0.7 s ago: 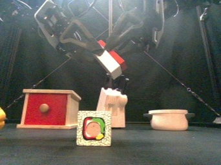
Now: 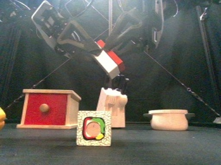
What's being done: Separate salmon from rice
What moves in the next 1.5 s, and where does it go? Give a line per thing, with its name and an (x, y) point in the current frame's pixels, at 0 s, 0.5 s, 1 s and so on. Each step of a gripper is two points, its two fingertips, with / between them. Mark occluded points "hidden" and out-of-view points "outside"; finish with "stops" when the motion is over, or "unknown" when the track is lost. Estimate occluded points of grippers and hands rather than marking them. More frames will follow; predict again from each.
white toy rice block: (105, 63) (94, 59) (83, 54) (79, 52)
red toy salmon slice: (111, 56) (111, 60) (115, 62) (115, 62)
left gripper: (100, 52)/(96, 58) (89, 49)/(85, 54) (78, 45)/(73, 50) (74, 43)/(70, 48)
right gripper: (105, 50)/(111, 55) (105, 54)/(111, 59) (109, 56)/(114, 61) (110, 57)/(115, 62)

